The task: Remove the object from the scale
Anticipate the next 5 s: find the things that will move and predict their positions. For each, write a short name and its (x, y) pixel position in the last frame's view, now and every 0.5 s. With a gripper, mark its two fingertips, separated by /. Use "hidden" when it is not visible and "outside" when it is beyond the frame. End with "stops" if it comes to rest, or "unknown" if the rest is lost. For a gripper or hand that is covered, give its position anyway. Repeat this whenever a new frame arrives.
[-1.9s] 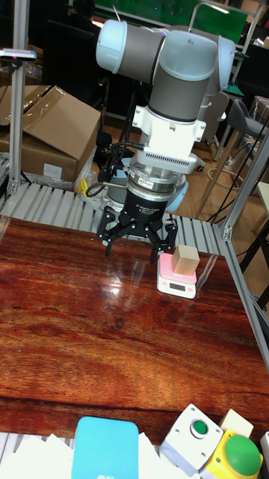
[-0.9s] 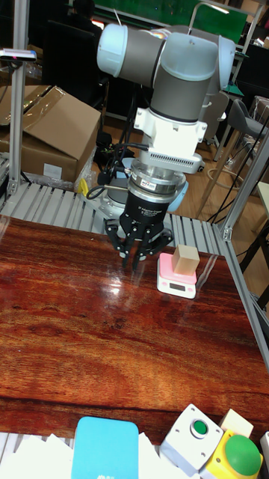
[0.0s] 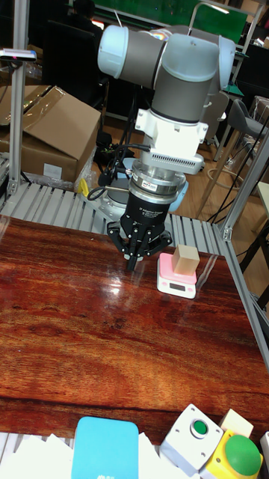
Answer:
black two-finger gripper: (129, 269)/(132, 270) (132, 271)/(135, 272) (136, 275)/(139, 276) (139, 277)/(142, 278) (143, 273)/(146, 274) (147, 270)/(150, 271) (154, 263)/(160, 264) (164, 254)/(174, 255) (174, 245)/(187, 246) (181, 243)/(197, 244) (189, 241)/(207, 241)

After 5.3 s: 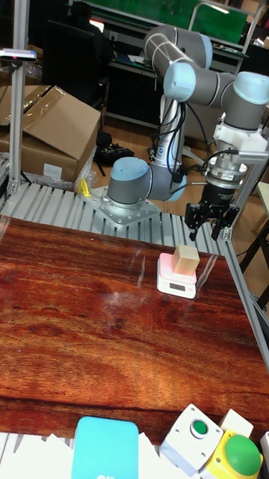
wooden cube: (186, 260) (186, 260) (186, 260) (186, 260) (186, 260) (186, 260) (186, 260) (187, 261) (187, 259) (182, 257) (174, 258)
black two-finger gripper: (193, 240)/(214, 239) (187, 239)/(208, 239) (181, 238)/(201, 239) (178, 240)/(201, 242) (179, 246)/(205, 247) (177, 251)/(203, 252) (175, 255)/(201, 255) (177, 257)/(201, 257) (178, 256)/(199, 256) (173, 253)/(195, 253) (166, 254)/(188, 254)

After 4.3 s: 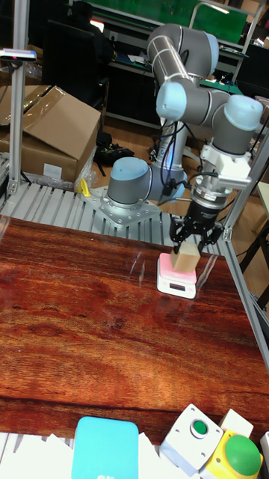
wooden cube: (185, 256) (177, 258) (170, 259) (160, 262) (145, 269) (132, 277) (120, 285) (114, 290) (110, 296) (103, 301) (101, 304)
black two-finger gripper: (176, 253)/(198, 253) (169, 253)/(191, 254) (161, 254)/(183, 255) (151, 258)/(174, 258) (135, 266)/(158, 264) (122, 275)/(146, 272) (110, 284)/(134, 280) (102, 290)/(128, 287) (97, 294)/(124, 295) (91, 299)/(118, 301) (89, 301)/(116, 304)

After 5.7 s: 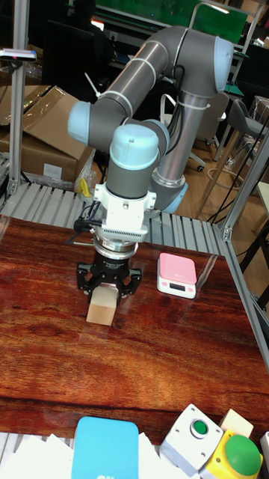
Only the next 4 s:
black two-finger gripper: (90, 303)/(117, 306) (89, 304)/(116, 305) (88, 303)/(116, 303) (88, 302)/(116, 301) (88, 301)/(116, 300) (99, 285)/(113, 285) (108, 271)/(111, 271) (108, 259)/(111, 260) (107, 247)/(111, 248)

